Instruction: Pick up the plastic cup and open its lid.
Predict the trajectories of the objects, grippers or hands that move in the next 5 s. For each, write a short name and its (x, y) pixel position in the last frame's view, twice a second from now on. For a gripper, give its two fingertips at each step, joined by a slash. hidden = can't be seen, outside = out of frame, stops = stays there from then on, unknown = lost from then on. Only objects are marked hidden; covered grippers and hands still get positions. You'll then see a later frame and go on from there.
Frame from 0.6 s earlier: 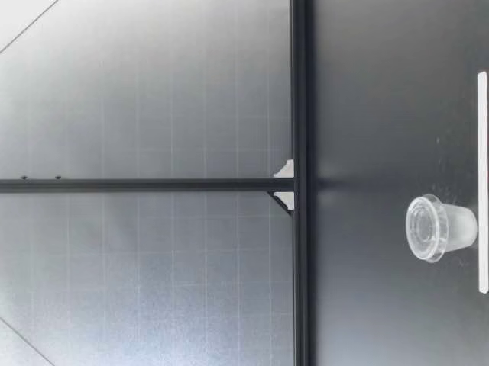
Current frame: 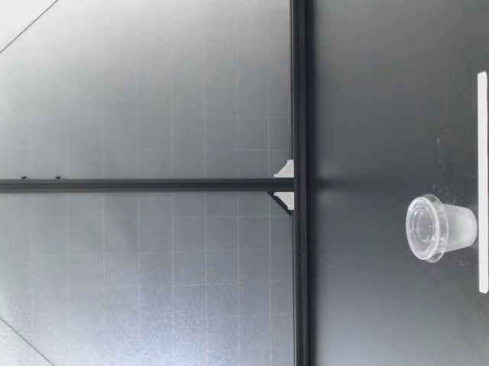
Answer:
clear plastic cup with lid: (441, 228) (441, 228) (441, 228) (441, 228) (441, 228) (441, 227) (441, 224) (443, 225) (445, 224) (349, 206) (253, 188)
robot's left gripper: outside (316, 355)/(317, 356) (351, 314)/(390, 339) (401, 275)/(448, 291) (422, 251)/(472, 261) (428, 235)/(479, 243) (429, 229)/(480, 235) (434, 222)/(487, 229) (448, 222)/(478, 226) (419, 218)/(443, 220) (273, 182)/(280, 180)
robot's right gripper: outside (124, 62)/(124, 62) (230, 164)/(230, 164) (312, 211)/(312, 211) (355, 212)/(355, 212) (387, 204)/(387, 204) (410, 190)/(410, 190) (421, 189)/(421, 189) (420, 191)/(419, 191) (301, 166)/(301, 166) (200, 109)/(195, 112)

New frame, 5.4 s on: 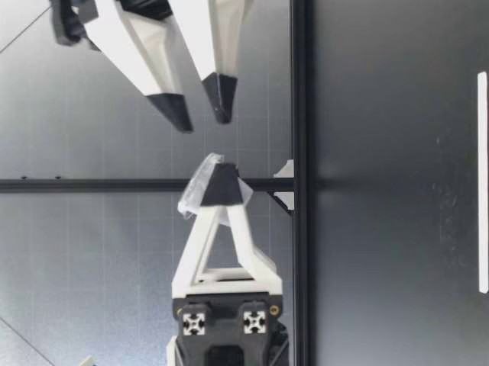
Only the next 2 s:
clear plastic cup with lid: (213, 191) (189, 193) (193, 196) (204, 199) (211, 201)
robot's left gripper: (230, 185)/(228, 184) (207, 186)/(201, 188) (205, 187)/(200, 189) (207, 187)/(202, 189) (233, 192)/(230, 194)
robot's right gripper: (212, 101)/(152, 122) (228, 118)/(158, 129) (211, 137)/(130, 142) (187, 145)/(107, 146) (107, 86)/(33, 73)

